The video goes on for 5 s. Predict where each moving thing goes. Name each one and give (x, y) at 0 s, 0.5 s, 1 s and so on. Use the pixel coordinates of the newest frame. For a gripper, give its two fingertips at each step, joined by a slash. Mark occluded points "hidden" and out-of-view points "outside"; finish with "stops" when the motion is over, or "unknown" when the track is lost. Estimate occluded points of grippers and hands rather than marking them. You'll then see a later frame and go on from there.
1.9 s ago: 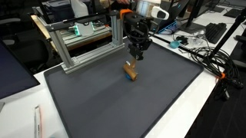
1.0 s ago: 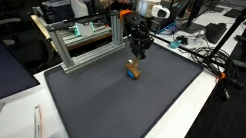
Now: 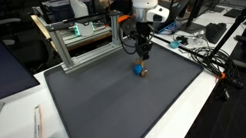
wooden roller: (141, 67) (141, 67) (140, 67) (134, 61) (134, 51) (136, 51) (133, 61) (130, 68) (131, 70) (134, 71) (134, 71)
blue dough: (138, 69) (134, 72) (131, 74) stops
gripper: (144, 55)/(140, 50) (145, 52)/(142, 47) (141, 49)/(140, 44) (134, 43)/(137, 39) (133, 32)/(139, 30) (134, 32)/(141, 30) (131, 44)/(139, 41) (125, 56)/(133, 54) (128, 56)/(136, 53) (130, 57)/(138, 55) (132, 58)/(140, 56)

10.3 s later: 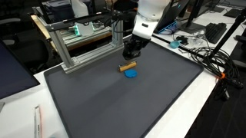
wooden roller: (128, 66) (126, 66) (130, 61) (133, 67) (132, 68) (132, 68) (132, 68) stops
gripper: (129, 56)/(135, 54) (126, 54)/(133, 52) (128, 46)/(136, 44) (132, 53)/(140, 52) (131, 55)/(139, 55) (131, 56)/(139, 55) (131, 56)/(139, 56) stops

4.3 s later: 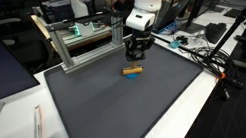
wooden roller: (133, 69) (133, 70) (133, 70) (134, 71) (134, 71) (135, 72) (138, 80) (143, 84) (145, 73) (139, 64) (134, 63)
gripper: (132, 57)/(140, 56) (132, 58)/(140, 57) (132, 58)/(140, 57) (133, 58)/(141, 57) (133, 59)/(141, 58) (133, 59)/(142, 58) (136, 66)/(145, 64) (139, 70)/(147, 68) (143, 53)/(149, 49) (139, 43)/(141, 39) (134, 47)/(135, 43)

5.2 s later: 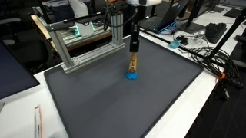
wooden roller: (133, 64) (133, 66) (132, 69) (132, 71) (132, 70) (131, 70) (131, 70) (131, 70) stops
gripper: (134, 48)/(135, 43) (134, 53)/(134, 49) (134, 56)/(133, 51) (134, 56)/(133, 51) (134, 56)/(133, 52) stops

